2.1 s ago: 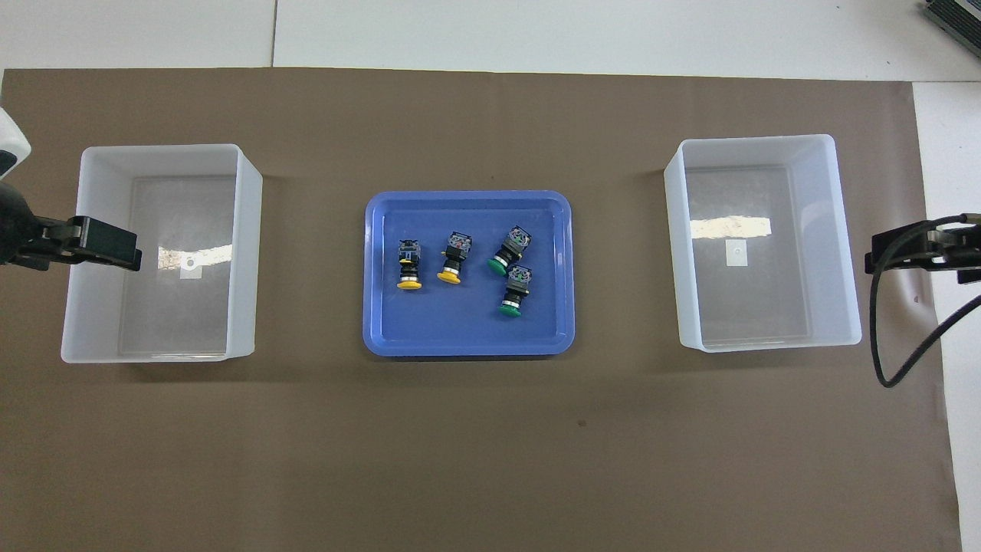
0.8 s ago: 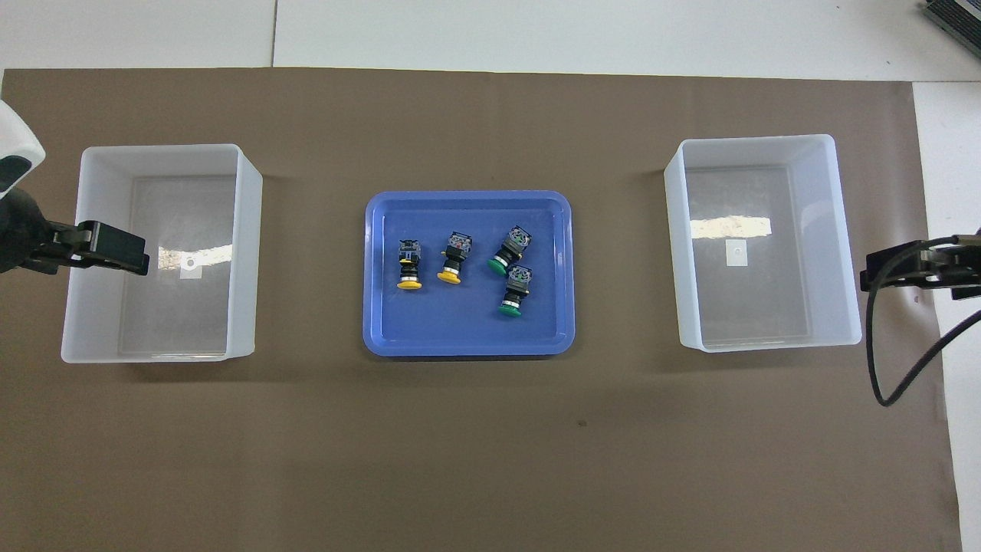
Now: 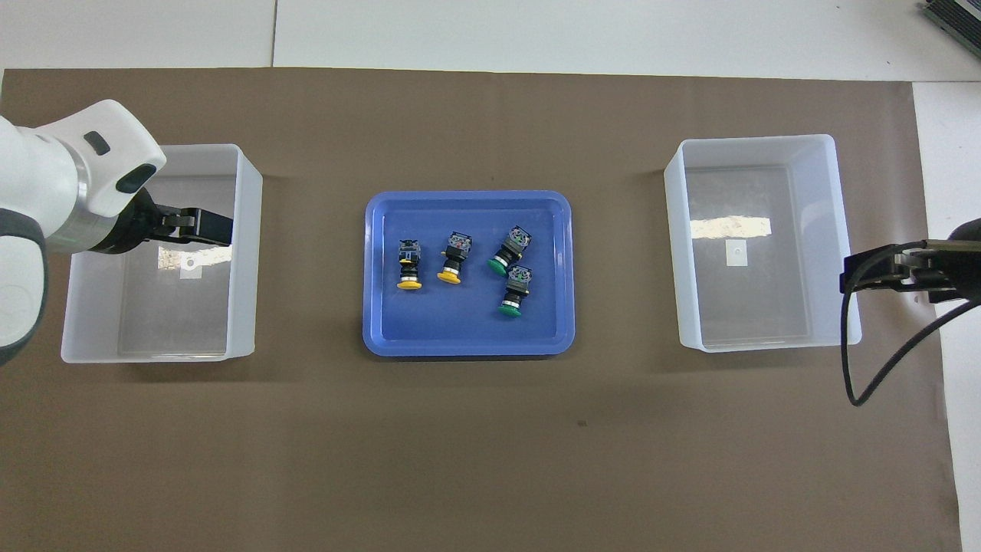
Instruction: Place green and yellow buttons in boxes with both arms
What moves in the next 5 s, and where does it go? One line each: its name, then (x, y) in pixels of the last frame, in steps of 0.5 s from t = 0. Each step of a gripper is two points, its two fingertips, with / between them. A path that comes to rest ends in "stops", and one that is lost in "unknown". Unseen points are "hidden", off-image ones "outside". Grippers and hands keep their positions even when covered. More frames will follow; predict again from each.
yellow push button: (409, 264) (409, 264) (409, 264) (409, 264) (409, 264) (411, 264) (390, 250) (309, 206) (208, 171) (147, 182) (155, 208)
green push button: (510, 250) (510, 250) (510, 250) (510, 250) (510, 250) (510, 250) (510, 250) (511, 249) (519, 240) (585, 216) (725, 223)
robot's left gripper: (239, 232)/(167, 230) (332, 235)/(267, 234) (365, 247)/(304, 246) (406, 254)/(350, 254) (429, 257)/(377, 258) (421, 257)/(402, 257) (410, 243)/(391, 244) (321, 197)/(301, 202) (210, 158)/(190, 166) (143, 175)/(121, 179) (161, 201)/(140, 201)
robot's right gripper: (924, 289)/(840, 279) (835, 267)/(757, 255) (714, 240)/(651, 222) (628, 236)/(577, 207) (569, 230)/(525, 195) (546, 242)/(503, 208) (540, 248)/(498, 215) (528, 256)/(500, 235) (527, 244)/(509, 230) (609, 206)/(587, 191) (750, 211)/(726, 206)

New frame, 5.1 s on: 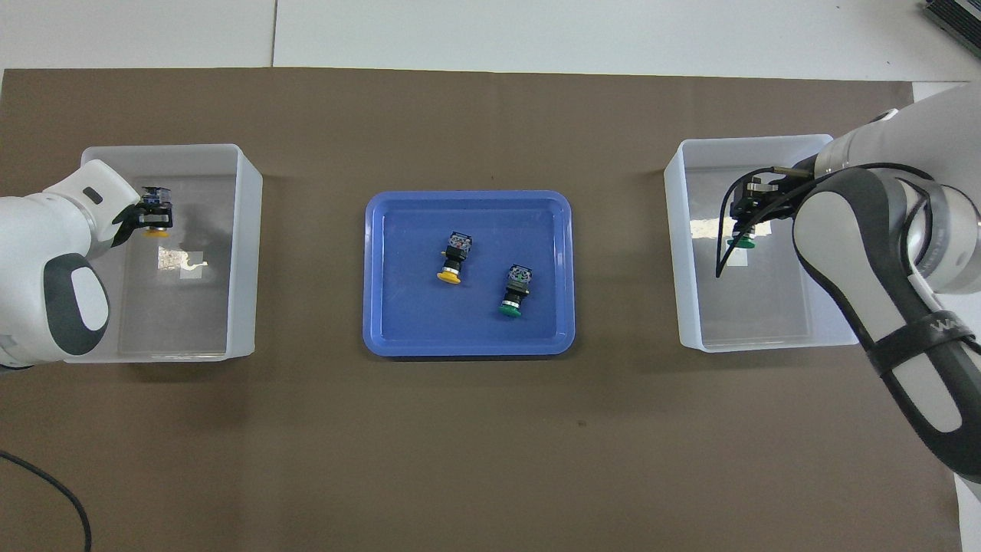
yellow push button: (454, 258) (454, 258) (454, 258) (454, 258) (454, 258) (454, 258) (454, 258) (455, 258) (455, 259) (418, 242) (321, 215)
green push button: (746, 224) (747, 244) (745, 253) (745, 253) hidden (745, 253) stops
green push button: (515, 291) (515, 291) (515, 291) (515, 291) (515, 291) (515, 291) (515, 291) (515, 291) (515, 291) (516, 285) (544, 268)
robot's left gripper: (163, 206)/(143, 206) (170, 204)/(128, 202) (162, 196)/(99, 191) (254, 210)/(190, 203) (353, 232)/(293, 219) (422, 237)/(366, 227) (467, 245)/(415, 239) (473, 251)/(422, 244) (463, 254)/(431, 250) (430, 231)/(406, 229) (332, 209)/(304, 207)
robot's right gripper: (758, 215)/(734, 211) (767, 239)/(745, 237) (782, 238)/(737, 236) (769, 223)/(710, 212) (642, 265)/(587, 238) (580, 285)/(534, 253) (556, 296)/(512, 264) (540, 297)/(504, 258) (536, 299)/(503, 263) (526, 293)/(508, 274) (550, 270)/(535, 250)

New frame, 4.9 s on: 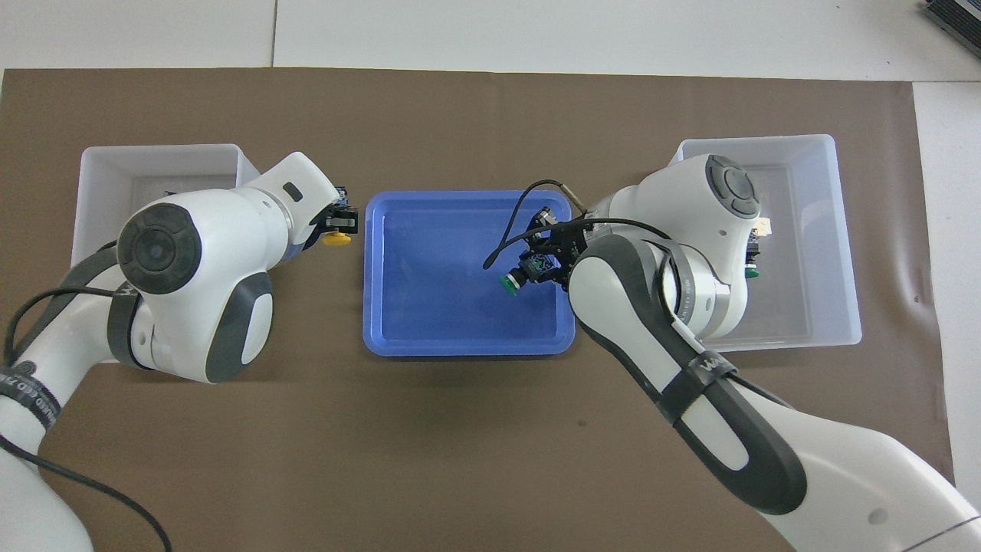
yellow push button: (337, 218) (233, 200) (169, 200) (173, 212) (189, 228) (199, 238) stops
green push button: (526, 273) (647, 244) (743, 239) (735, 257) stops
robot's left gripper: (346, 211)/(319, 209) (239, 194)/(209, 195) (167, 194)/(137, 192) (181, 209)/(155, 204) (201, 226)/(176, 222) (210, 233)/(179, 227) (206, 228)/(152, 217) (203, 231)/(141, 221) (280, 215)/(207, 206) (202, 212)/(124, 209) (180, 230)/(99, 229)
robot's right gripper: (538, 278)/(523, 258) (663, 242)/(643, 224) (781, 218)/(757, 213) (781, 236)/(755, 233) (813, 213)/(755, 209) (879, 202)/(807, 194) outside/(912, 227) outside/(913, 249) (979, 262)/(895, 249) (973, 264)/(885, 253) outside/(903, 260)

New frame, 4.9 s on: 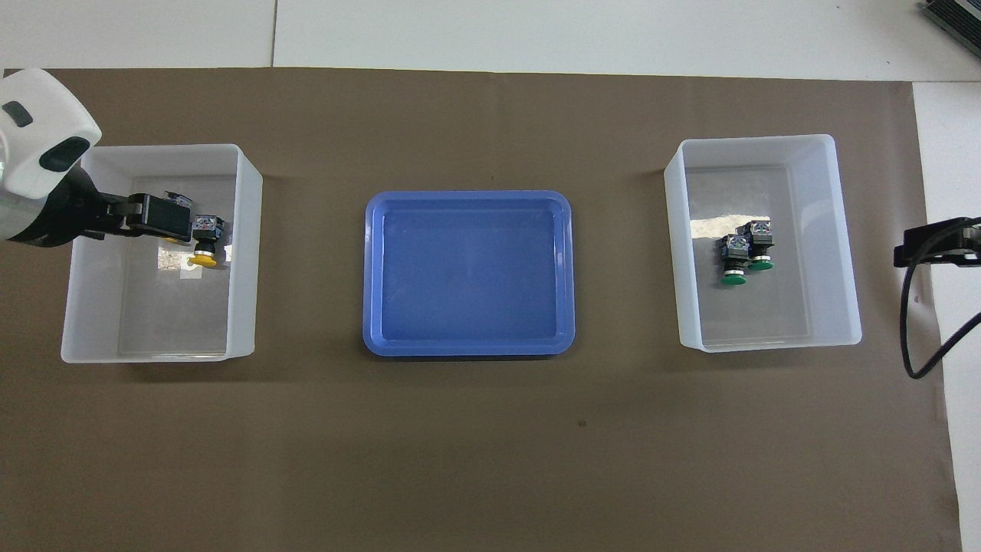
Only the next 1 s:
robot's left gripper: (181, 230)/(100, 229) (180, 233)/(98, 231) (158, 242)/(76, 238)

